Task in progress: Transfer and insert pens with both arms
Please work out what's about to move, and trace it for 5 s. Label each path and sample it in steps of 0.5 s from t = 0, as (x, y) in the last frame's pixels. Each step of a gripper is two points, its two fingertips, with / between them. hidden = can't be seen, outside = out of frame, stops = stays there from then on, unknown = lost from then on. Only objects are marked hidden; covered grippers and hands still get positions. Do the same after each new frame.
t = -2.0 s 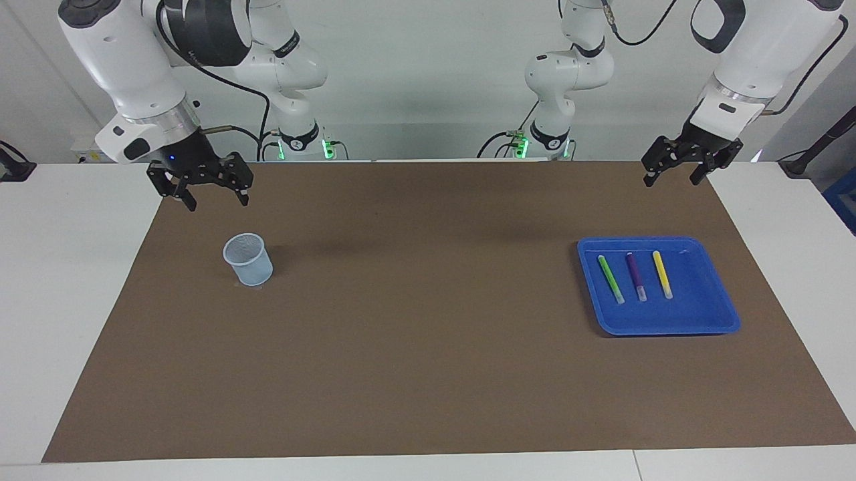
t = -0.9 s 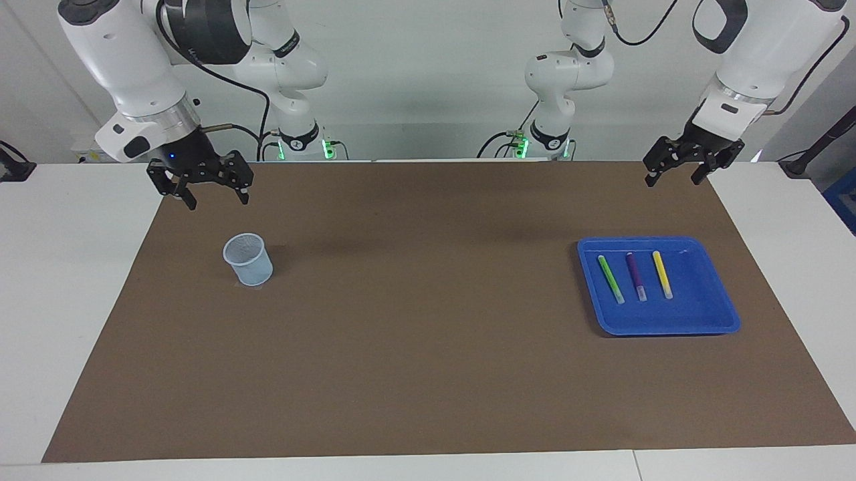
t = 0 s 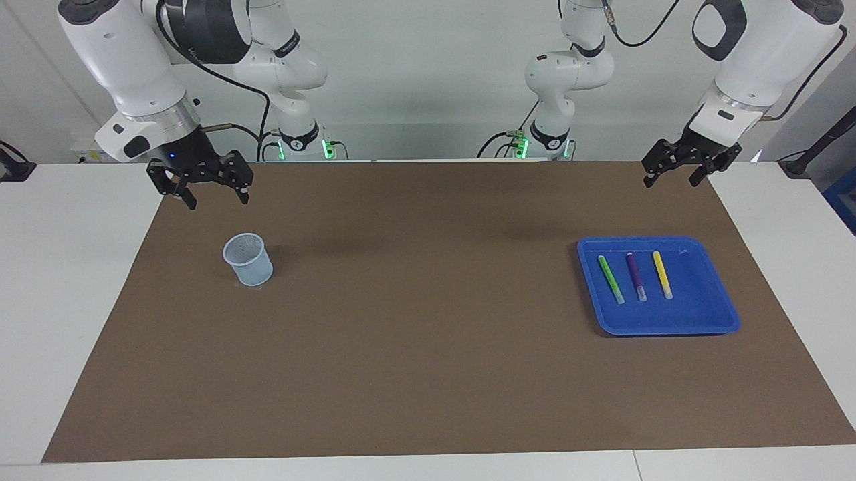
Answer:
green pen: (611, 279) (611, 279) (611, 279) (611, 279) (611, 279) (611, 279) (612, 279) (613, 278) (614, 277) (598, 260) (568, 240)
robot's left gripper: (651, 182)/(694, 181) (631, 194)/(672, 195) (620, 221)/(658, 222) (613, 253)/(650, 253) (607, 281)/(641, 281) (607, 290)/(636, 290) (610, 294)/(630, 294) (613, 295)/(619, 295) (617, 292)/(623, 292) (611, 278)/(617, 276) (583, 256)/(586, 252)

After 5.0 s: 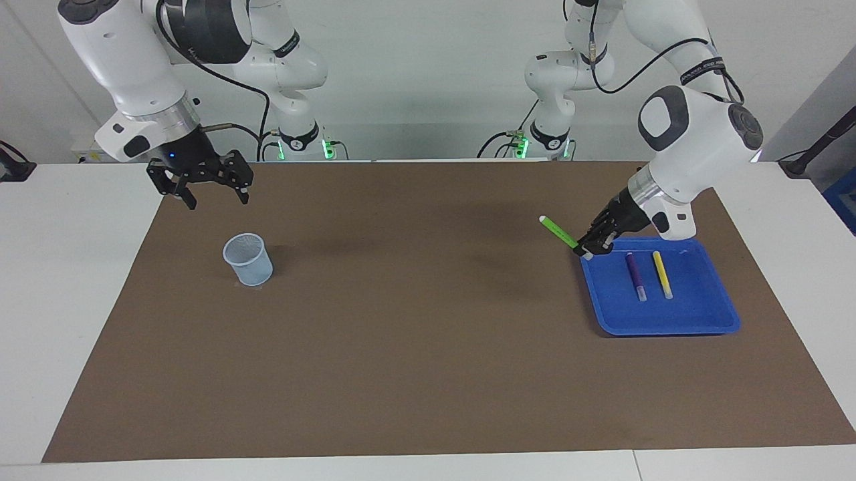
green pen: (566, 238) (537, 216) (513, 203) (496, 191) (479, 176) (475, 171) stops
robot's left gripper: (581, 254)/(583, 249) (553, 231)/(553, 225) (526, 213)/(526, 207) (507, 202)/(506, 195) (489, 188)/(489, 181) (484, 182)/(484, 175) stops
robot's right gripper: (195, 206)/(244, 201) (195, 204)/(243, 200) (235, 199)/(282, 189) (255, 198)/(301, 185) (318, 190)/(361, 174) (401, 177)/(442, 161) (436, 171)/(477, 158) (440, 171)/(480, 159) (449, 170)/(481, 161) (462, 167)/(478, 162) (463, 167)/(476, 163)

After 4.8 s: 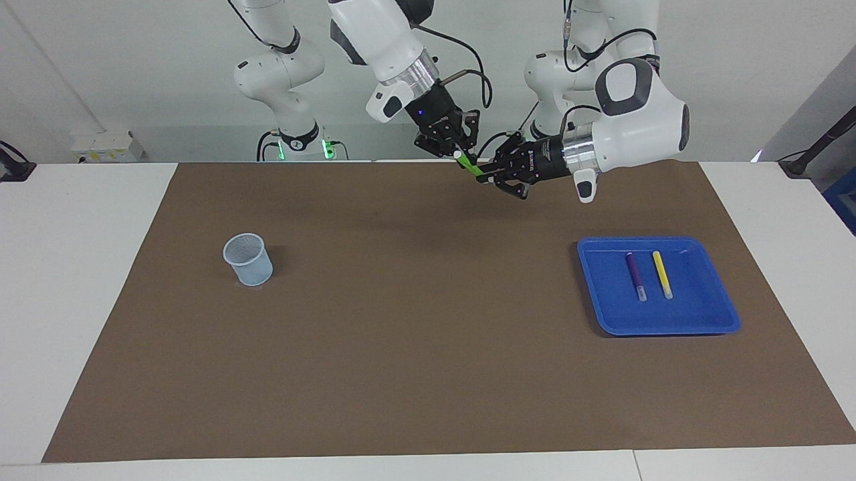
green pen: (472, 168) (470, 168) (465, 169) (416, 196) (293, 221) (243, 230) (236, 243) (246, 261) stops
robot's left gripper: (480, 178)/(480, 171) (478, 178)/(478, 171) (477, 179)/(476, 172) (486, 180)/(483, 144) (499, 185)/(499, 151) (534, 188)/(542, 166) (562, 184)/(586, 177) (602, 195)/(634, 196) (619, 222)/(651, 222) (628, 254)/(659, 254) (626, 277)/(656, 276)
robot's right gripper: (466, 165)/(475, 162) (463, 168)/(471, 165) (461, 169)/(469, 166) (418, 196)/(426, 193) (292, 221)/(300, 219) (221, 226)/(229, 223) (229, 238)/(237, 235) (232, 246)/(247, 241) (216, 248)/(257, 233) (235, 249)/(276, 232) (291, 242)/(332, 227)

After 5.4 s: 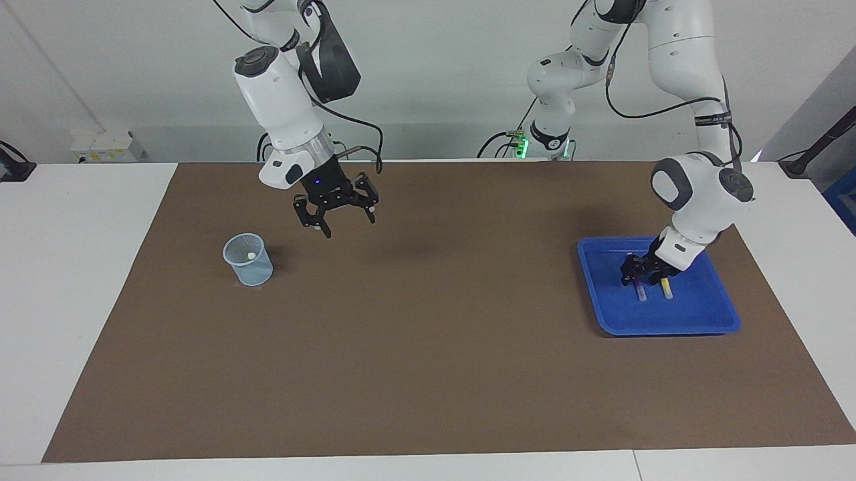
purple pen: (635, 277) (634, 277) (629, 275) (614, 261) (576, 233) (522, 203) (486, 185) (476, 183) (472, 183) stops
robot's left gripper: (627, 285)/(653, 284) (636, 288)/(643, 288) (634, 288)/(640, 287) (617, 272)/(623, 270) (577, 242)/(580, 239) (528, 215)/(529, 209) (492, 194)/(492, 187) (480, 190)/(479, 183) stops
robot's right gripper: (332, 235)/(372, 222) (352, 230)/(390, 216) (373, 224)/(410, 212) (386, 223)/(422, 209) (398, 219)/(432, 207) (399, 218)/(433, 208) (415, 205)/(448, 196) (448, 182)/(484, 167) (450, 184)/(481, 170) (446, 189)/(473, 177) (454, 188)/(467, 182)

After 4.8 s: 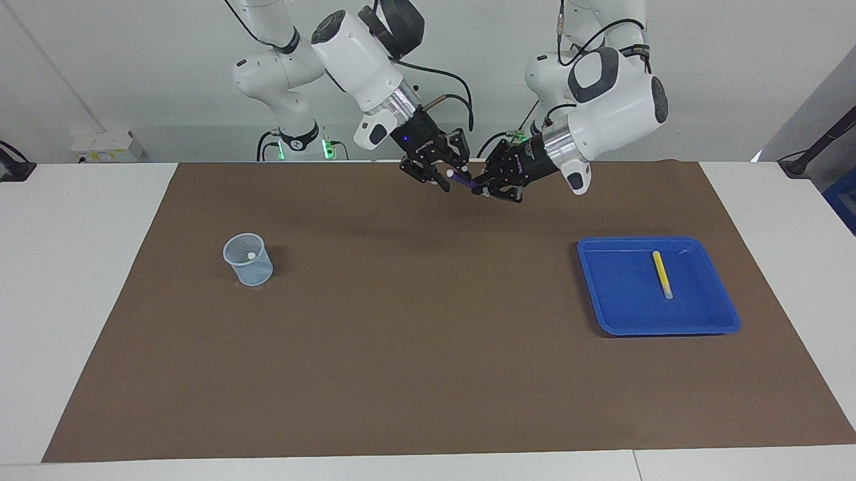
purple pen: (468, 183) (463, 184) (439, 195) (352, 221) (249, 225) (236, 240) (246, 252) (250, 258) stops
robot's left gripper: (475, 191)/(474, 184) (472, 192)/(471, 185) (471, 193)/(467, 174) (475, 194)/(476, 178) (511, 195)/(522, 186) (581, 204)/(596, 201) (633, 206)/(652, 206) (659, 233)/(678, 233) (664, 256)/(683, 256) (662, 278)/(680, 278) (663, 287)/(676, 287)
robot's right gripper: (448, 189)/(471, 179) (457, 187)/(464, 183) (437, 198)/(445, 195) (343, 226)/(351, 223) (245, 227)/(254, 223) (230, 243)/(238, 239) (238, 252)/(247, 249) (222, 257)/(260, 241) (229, 257)/(270, 242) (246, 252)/(286, 237) (255, 249)/(295, 234)

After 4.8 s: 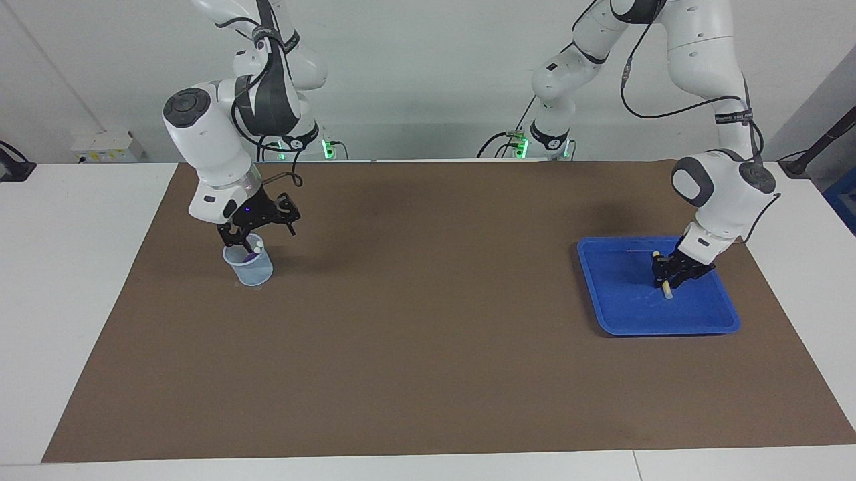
yellow pen: (662, 274) (662, 274) (654, 269) (622, 256) (568, 234) (523, 213) (493, 198) (476, 191) stops
robot's left gripper: (660, 286)/(678, 286) (666, 288)/(672, 288) (663, 283)/(669, 282) (631, 272)/(635, 270) (575, 252)/(577, 247) (533, 223)/(534, 217) (499, 207)/(498, 201) (487, 201)/(486, 194) (482, 200)/(481, 193) stops
robot's right gripper: (252, 250)/(292, 234) (268, 247)/(307, 233) (285, 243)/(323, 233) (311, 239)/(346, 228) (344, 232)/(377, 220) (383, 209)/(418, 198) (440, 190)/(475, 179) (449, 190)/(478, 181) (452, 201)/(478, 194) (459, 197)/(485, 189) (463, 198)/(481, 192)

